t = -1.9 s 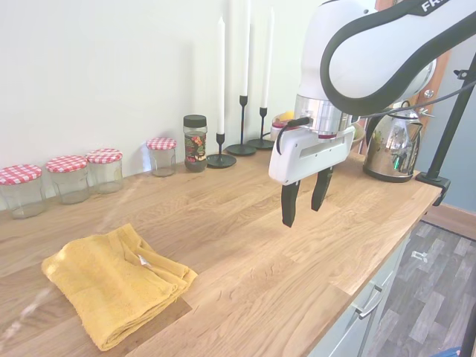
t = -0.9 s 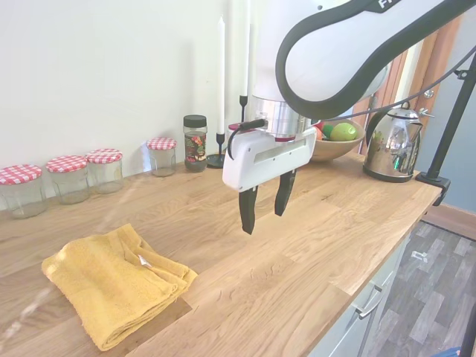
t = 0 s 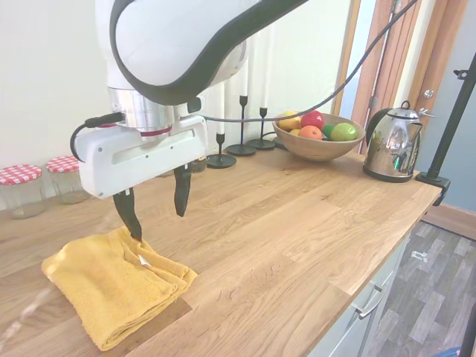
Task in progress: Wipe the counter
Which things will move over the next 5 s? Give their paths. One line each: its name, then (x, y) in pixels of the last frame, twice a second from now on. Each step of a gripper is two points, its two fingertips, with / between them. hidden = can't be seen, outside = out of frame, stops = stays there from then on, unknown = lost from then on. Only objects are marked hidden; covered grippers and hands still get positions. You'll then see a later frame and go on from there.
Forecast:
yellow folded towel: (118, 284) (118, 284) (118, 284) (116, 284) (114, 283) (114, 282) (115, 282) (138, 268) (172, 249) (206, 229) (247, 208)
robot gripper: (138, 240)/(181, 216) (104, 264)/(151, 233) (82, 274)/(130, 242) (68, 282)/(118, 249) (68, 283)/(113, 251) (73, 278)/(103, 252) (79, 273)/(93, 254) (106, 260)/(115, 244) (142, 242)/(150, 227) (178, 223)/(186, 210) (221, 203)/(229, 191)

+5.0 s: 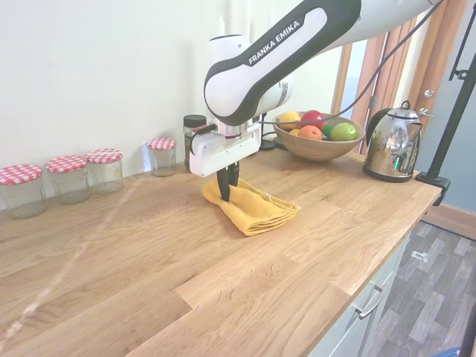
yellow folded towel: (251, 206) (271, 195) (296, 190) (320, 186) (320, 187) (290, 200) (247, 222) (204, 245) (175, 262) (149, 277) (124, 292)
robot gripper: (225, 201)/(233, 190) (248, 191)/(256, 181) (273, 186)/(281, 176) (298, 181)/(305, 172) (298, 182)/(306, 173) (266, 195)/(274, 185) (221, 216)/(229, 203) (173, 237)/(183, 222) (142, 252)/(154, 235) (116, 266)/(130, 247) (89, 279)/(106, 259)

